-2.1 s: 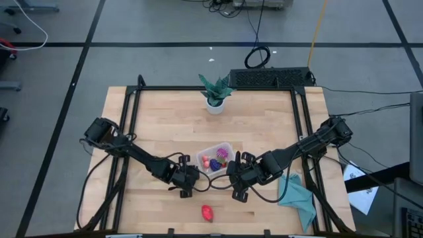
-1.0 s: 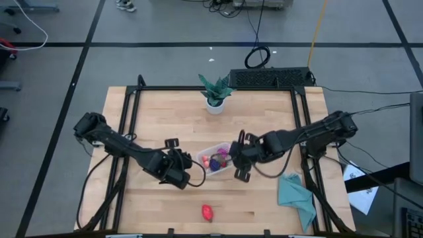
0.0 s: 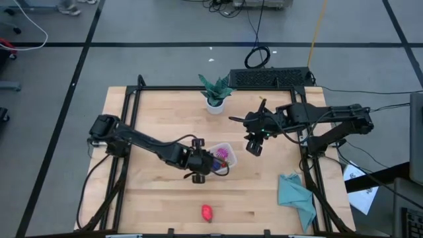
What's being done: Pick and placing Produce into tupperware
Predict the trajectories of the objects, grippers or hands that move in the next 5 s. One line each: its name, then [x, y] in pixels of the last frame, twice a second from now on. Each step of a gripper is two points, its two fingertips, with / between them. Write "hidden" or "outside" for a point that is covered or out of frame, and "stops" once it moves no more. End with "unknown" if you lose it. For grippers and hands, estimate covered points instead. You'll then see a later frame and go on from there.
robot's left gripper: [209, 158]/[209, 163] [209, 158]/[209, 163] [209, 156]/[210, 161] [209, 154]/[210, 163] [201, 145]/[202, 155] [201, 195]/[198, 207] [207, 214]/[203, 225] [208, 204]/[201, 213] [206, 208]/[199, 216] [209, 205]/[201, 217] [211, 203]/[202, 216]

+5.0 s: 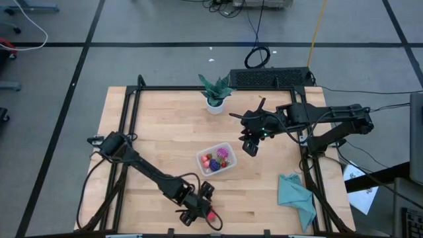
robot's left gripper: [211, 203]/[202, 216] [212, 206]/[203, 218] [214, 207]/[205, 220] [216, 207]/[208, 220] [214, 206]/[208, 218] [215, 209]/[209, 218] [218, 201]/[213, 210] [216, 176]/[213, 186] [212, 158]/[210, 169] [214, 154]/[212, 164] [214, 152]/[213, 161]

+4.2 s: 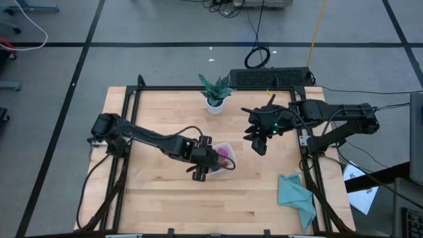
robot's left gripper: [213, 156]/[211, 167] [214, 153]/[213, 162] [215, 151]/[214, 160] [216, 151]/[215, 160] [214, 152]/[213, 161] [214, 150]/[213, 160] [214, 149]/[213, 160] [213, 145]/[212, 158] [179, 145]/[177, 159] [163, 139]/[162, 152] [152, 120]/[154, 133]
robot's right gripper: [244, 137]/[246, 132] [245, 138]/[246, 133] [245, 138]/[246, 133] [245, 138]/[246, 133] [245, 139]/[246, 134] [245, 139]/[246, 134] [245, 139]/[246, 134] [245, 139]/[246, 134] [246, 139]/[248, 134] [248, 137]/[249, 132] [258, 113]/[259, 109]

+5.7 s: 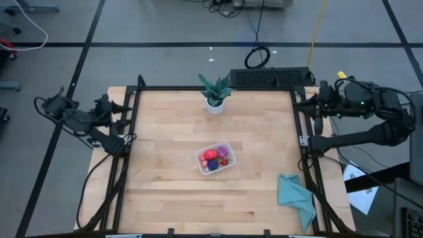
robot's left gripper: [134, 110]/[137, 120] [146, 123]/[149, 132] [164, 131]/[167, 141] [164, 116]/[169, 125] [158, 122]/[159, 132] [160, 129]/[160, 140] [163, 131]/[164, 141] stops
robot's right gripper: [290, 107]/[291, 105] [289, 117]/[289, 117] [270, 129]/[270, 128] [269, 127]/[269, 126] [279, 126]/[279, 125] [271, 130]/[271, 129] [269, 131]/[269, 131] [266, 134]/[266, 134] stops

